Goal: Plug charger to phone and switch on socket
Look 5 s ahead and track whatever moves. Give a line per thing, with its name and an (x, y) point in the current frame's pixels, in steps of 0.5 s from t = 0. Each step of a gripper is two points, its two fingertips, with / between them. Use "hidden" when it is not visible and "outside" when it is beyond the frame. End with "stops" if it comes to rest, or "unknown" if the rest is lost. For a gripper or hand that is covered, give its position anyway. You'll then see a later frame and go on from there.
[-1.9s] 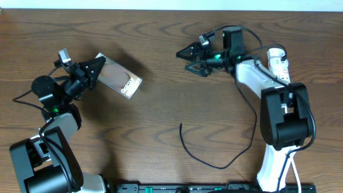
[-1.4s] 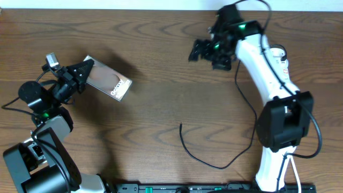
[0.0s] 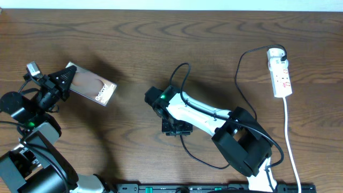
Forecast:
Galaxy smartphone: (90, 84) (90, 84) (90, 84) (90, 84) (90, 84) (92, 85) (96, 86) (100, 88) (104, 88) (107, 87) (110, 87)
black charger cable: (255, 128) (255, 128) (255, 128) (255, 128) (255, 128) (250, 126) (242, 124) (235, 122) (231, 122) (229, 122) (227, 122)
robot's left gripper: (75, 68)/(75, 68) (75, 68)/(75, 68) (75, 68)/(75, 68) (75, 68)/(75, 68) (75, 68)/(75, 68) (75, 68)/(75, 68) (76, 69)/(75, 68) (85, 70)/(84, 70) (99, 68)/(99, 68) stops
robot's right gripper: (176, 134)/(185, 133) (174, 134)/(183, 134) (175, 129)/(183, 129) (177, 129)/(183, 129) (176, 130)/(182, 130) (179, 130)/(179, 130) (162, 106)/(162, 106) (145, 110)/(145, 110) (140, 116)/(140, 116) stops

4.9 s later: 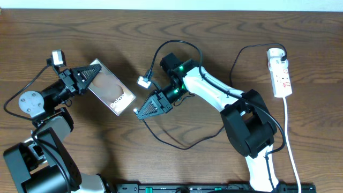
Galaxy smartphone: (110, 87) (111, 87) (116, 88) (116, 88) (117, 88) (118, 87) stops
robot's left gripper: (100, 67)/(99, 67) (101, 67)/(101, 67) (106, 67)/(106, 67) (106, 67)/(106, 67) (107, 67)/(107, 67) (110, 67)/(110, 66) stops

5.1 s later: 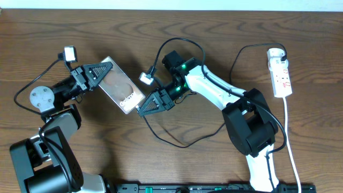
Galaxy smartphone: (120, 85) (121, 86) (120, 85) (120, 85) (121, 87) (120, 90) (113, 89) (107, 89) (114, 100) (111, 114) (113, 117)
robot's left gripper: (111, 65)/(111, 65) (113, 66)/(113, 66) (112, 65)/(112, 65) (113, 65)/(113, 65) (114, 66)/(114, 66) (117, 70)/(117, 70) (102, 69)/(102, 69) (98, 69)/(98, 69) (102, 87)/(102, 86) (99, 105)/(99, 104) (100, 110)/(100, 109)
robot's right gripper: (140, 112)/(140, 112) (139, 112)/(139, 112) (139, 111)/(139, 111) (139, 111)/(139, 111) (139, 111)/(138, 111) (141, 112)/(137, 107) (148, 103)/(148, 97) (169, 85)/(184, 85) (185, 65)/(207, 64) (188, 60)/(212, 59) (186, 61)/(211, 60)

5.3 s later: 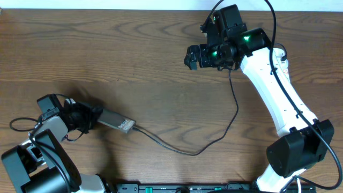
Galaxy smartphone: (114, 120) (120, 113) stops
robot's left gripper: (100, 113)/(101, 107) (99, 114)/(102, 100) (93, 89)/(99, 75) (103, 76)/(122, 66) (108, 67)/(133, 62) (107, 68)/(132, 62) (108, 69)/(133, 63) stops
robot's right gripper: (186, 61)/(211, 60) (186, 61)/(211, 60) (187, 61)/(211, 60) (189, 61)/(214, 59) (235, 50)/(261, 55) (295, 43)/(323, 55) (274, 62)/(296, 67) (267, 65)/(288, 70) (268, 63)/(289, 67) (267, 66)/(287, 70) (266, 65)/(285, 69)

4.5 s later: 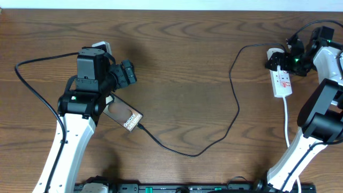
robot's right gripper: (267, 66)/(287, 70) (266, 65)/(285, 69) (265, 66)/(284, 69) (264, 65)/(284, 69) (264, 65)/(283, 69) (263, 66)/(283, 71) (264, 66)/(282, 71) (260, 65)/(276, 73) (275, 51)/(297, 60) (269, 56)/(295, 72) (268, 56)/(294, 72)

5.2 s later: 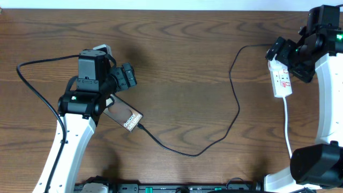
robot's left gripper: (108, 76)/(133, 69) (105, 80)/(130, 73) (91, 72)/(119, 69) (92, 101)/(119, 100) (88, 112)/(114, 108) (82, 112)/(109, 108) (84, 111)/(111, 109) stops
robot's right gripper: (268, 56)/(294, 72) (268, 56)/(294, 72) (269, 56)/(294, 72) (269, 56)/(294, 72) (269, 56)/(294, 72) (269, 56)/(294, 72) (269, 56)/(294, 72) (269, 56)/(294, 72) (269, 56)/(294, 72) (271, 56)/(297, 71) (253, 22)/(277, 35)

